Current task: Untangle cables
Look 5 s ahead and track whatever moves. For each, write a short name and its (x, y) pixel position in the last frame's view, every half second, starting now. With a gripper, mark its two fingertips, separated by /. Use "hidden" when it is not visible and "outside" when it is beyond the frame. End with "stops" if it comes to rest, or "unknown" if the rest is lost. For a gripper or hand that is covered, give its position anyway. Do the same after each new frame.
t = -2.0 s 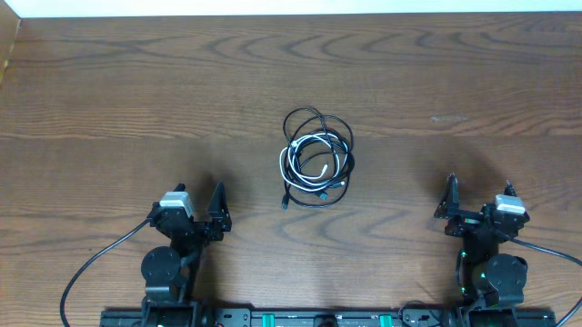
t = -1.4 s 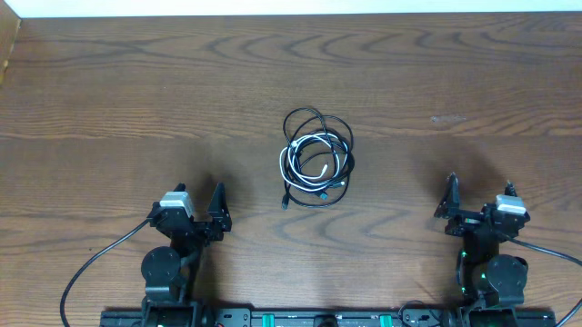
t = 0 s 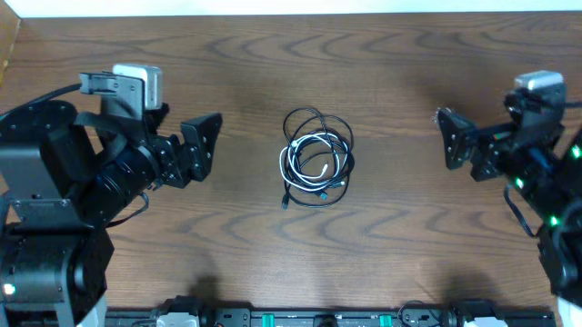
robot's left gripper: (176, 95)/(226, 111) (242, 107)/(277, 113) (267, 122)/(298, 133) (279, 120)/(306, 130) (279, 121)/(306, 131) (243, 94)/(271, 98) stops
robot's right gripper: (439, 112)/(498, 99) (422, 122)/(473, 117) (430, 115)/(484, 107) (359, 129)/(399, 109) (341, 134)/(378, 115) (332, 121)/(369, 107) (336, 129)/(373, 119) (337, 129)/(374, 120) (320, 146)/(351, 135) (328, 149)/(353, 139) (344, 150)/(344, 150)

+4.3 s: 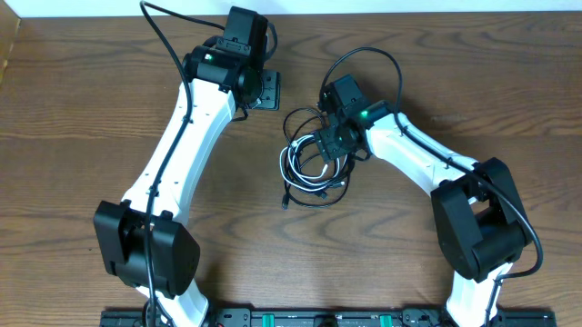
white cable: (313, 162) (313, 162) (317, 157) (337, 124) (344, 99) (349, 91) (346, 95) (340, 106) (334, 120) (307, 100) (305, 101)
long black cable: (318, 162) (316, 163) (321, 158) (342, 122) (349, 98) (353, 92) (350, 97) (342, 105) (336, 116) (302, 102) (294, 110)
short black cable: (321, 154) (320, 155) (322, 151) (342, 119) (350, 96) (355, 90) (352, 95) (344, 103) (333, 110) (305, 95) (300, 100)
robot's left gripper: (243, 91)/(272, 95) (243, 91)/(272, 95) (243, 91)/(272, 95) (264, 93)/(280, 95) (296, 55)/(305, 57) (330, 65)/(349, 73) (335, 64)/(357, 75) (323, 63)/(347, 75) (329, 72)/(331, 73) (266, 59)/(268, 59) (285, 50)/(287, 50)
robot's right gripper: (323, 146)/(349, 136) (343, 152)/(345, 151) (342, 139)/(342, 139) (363, 66)/(363, 66) (364, 64)/(364, 64) (378, 49)/(378, 49) (371, 55)/(371, 55) (358, 62)/(358, 62) (356, 70)/(367, 65) (384, 71)/(445, 56) (361, 78)/(413, 61)

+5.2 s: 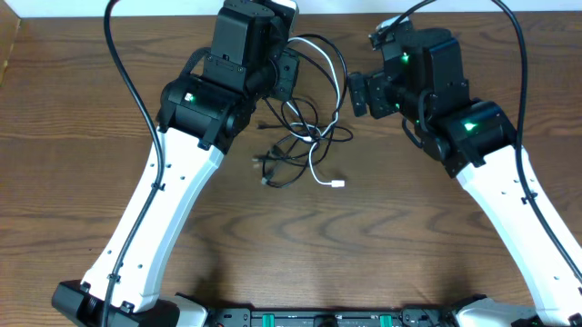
white cable: (314, 113) (314, 119) (311, 118) (307, 112) (310, 112) (320, 108) (361, 128) (365, 137) stops
long black cable: (302, 123) (303, 129) (298, 127) (292, 121) (297, 122) (306, 124) (329, 138) stops
short black cable: (306, 111) (304, 118) (300, 117) (296, 112) (301, 110) (314, 105) (344, 118) (347, 124) stops
robot's left gripper: (285, 50)/(287, 51) (290, 60)/(292, 60) (289, 53)/(291, 54) (283, 53)/(285, 54) (282, 57)/(284, 58) (264, 51)/(299, 67) (263, 52)/(298, 67) (266, 54)/(301, 70) (269, 61)/(301, 76) stops
robot's right gripper: (348, 78)/(398, 60) (319, 93)/(353, 73) (325, 94)/(356, 75) (321, 96)/(347, 80) (330, 82)/(330, 82) (340, 75)/(340, 75) (389, 48)/(389, 48) (346, 96)/(390, 75) (334, 107)/(373, 89) (327, 93)/(366, 80) (335, 69)/(371, 75)

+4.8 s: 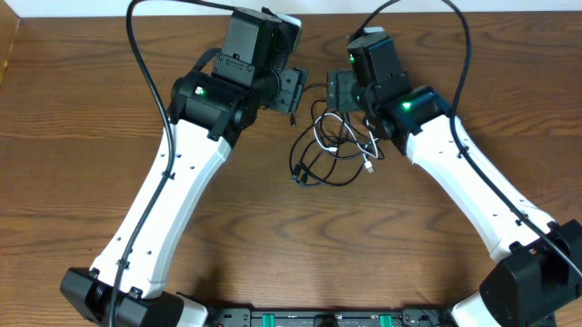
white cable: (365, 137) (363, 138) (362, 138) (362, 138) (362, 138) (362, 138) (358, 133) (349, 112) (351, 119) (352, 125) (352, 125)
long black cable: (332, 141) (332, 141) (332, 141) (332, 141) (332, 141) (332, 141) (332, 140) (324, 133) (322, 130) stops
short black cable: (347, 124) (346, 124) (345, 124) (345, 124) (345, 126) (345, 127) (348, 123) (361, 97) (385, 72) (415, 51) (462, 98)
robot's right gripper: (333, 77)/(373, 76) (334, 68)/(357, 77) (343, 67)/(343, 67) (330, 65)/(367, 78) (344, 54)/(376, 70) (343, 58)/(374, 74) (351, 72)/(351, 72) outside outside outside outside

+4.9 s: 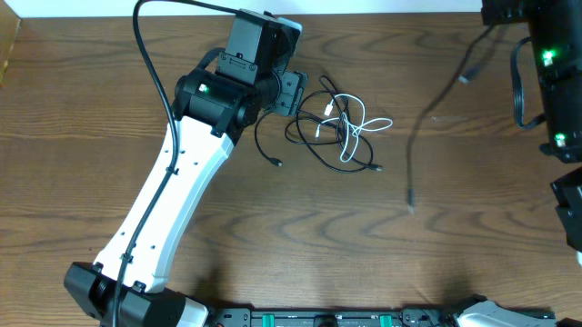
short black cable: (447, 93) (518, 121) (544, 171) (553, 192) (552, 203) (560, 206) (571, 202) (574, 196) (567, 171) (563, 168) (562, 173)

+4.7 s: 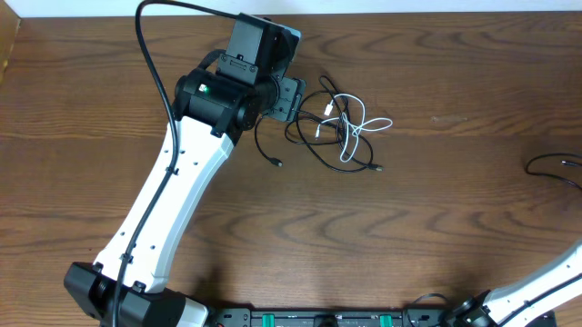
white cable: (352, 125) (352, 125) (352, 125) (352, 125) (352, 125) (352, 125) (352, 125) (334, 128) (312, 131) (298, 133) (298, 133)
long black cable: (320, 129) (320, 129) (320, 129) (320, 129) (320, 129) (320, 129) (320, 129) (313, 128) (304, 128) (299, 127) (299, 127)
short black cable: (561, 169) (563, 175) (564, 182) hidden hidden hidden hidden hidden hidden hidden hidden
robot's left gripper: (266, 76)/(298, 92) (266, 76)/(298, 92) (266, 76)/(298, 92) (265, 75)/(297, 91) (279, 103)/(300, 113) (320, 80)/(342, 91) (325, 96)/(346, 104) (332, 101)/(333, 101) (314, 55)/(315, 55) (310, 70)/(311, 70) (307, 71)/(309, 71)
robot's right gripper: outside outside outside outside outside (486, 23)/(551, 33) (473, 27)/(538, 34) (472, 30)/(535, 36) (428, 77)/(483, 79) (352, 123)/(396, 112) (332, 147)/(369, 131)

